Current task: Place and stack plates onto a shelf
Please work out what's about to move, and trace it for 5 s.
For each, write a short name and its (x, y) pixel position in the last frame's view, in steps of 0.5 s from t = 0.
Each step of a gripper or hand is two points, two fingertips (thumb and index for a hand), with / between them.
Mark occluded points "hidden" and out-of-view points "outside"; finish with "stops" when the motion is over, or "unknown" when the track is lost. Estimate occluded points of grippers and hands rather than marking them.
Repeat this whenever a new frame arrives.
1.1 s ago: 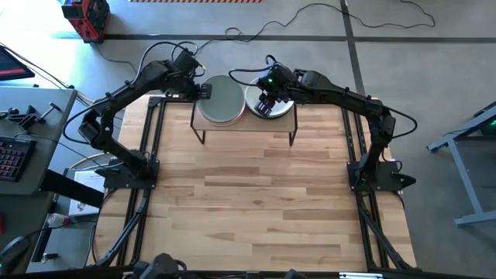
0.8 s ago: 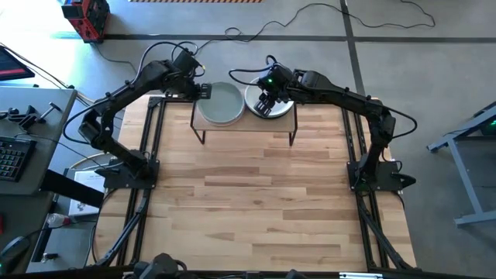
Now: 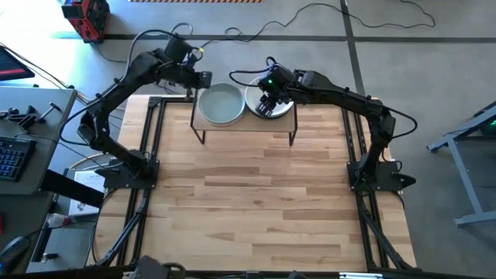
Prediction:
white plate: (269, 96) (269, 101) (267, 108) stops
robot's left gripper: (203, 86)/(206, 86) (190, 99)/(192, 101) (177, 118)/(179, 120) (171, 124)/(173, 126) (171, 118)/(172, 121) (179, 134)/(180, 138) (179, 138)/(179, 141) (192, 150)/(191, 153) (194, 163)/(193, 167) (196, 158)/(195, 162) (196, 158)/(196, 162)
robot's right gripper: (262, 98)/(267, 91) (274, 122)/(279, 116) (267, 111)/(272, 106) (267, 115)/(273, 110) (250, 127)/(255, 121) (245, 137)/(249, 130) (243, 131)/(247, 125) (244, 126)/(249, 120) (245, 122)/(250, 117) (246, 121)/(251, 115) (273, 109)/(278, 102)

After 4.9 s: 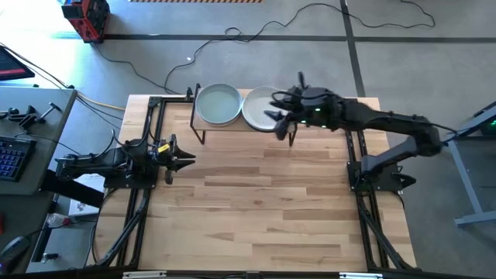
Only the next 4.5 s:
human hand: outside outside outside outside outside outside outside outside (1, 269)/(10, 261) (1, 253)/(10, 244)
robot's right gripper: (262, 111)/(267, 104) (299, 115)/(303, 108) (319, 135)/(321, 128) (318, 151)/(318, 143) (309, 158)/(309, 151) (308, 163)/(308, 156) stops

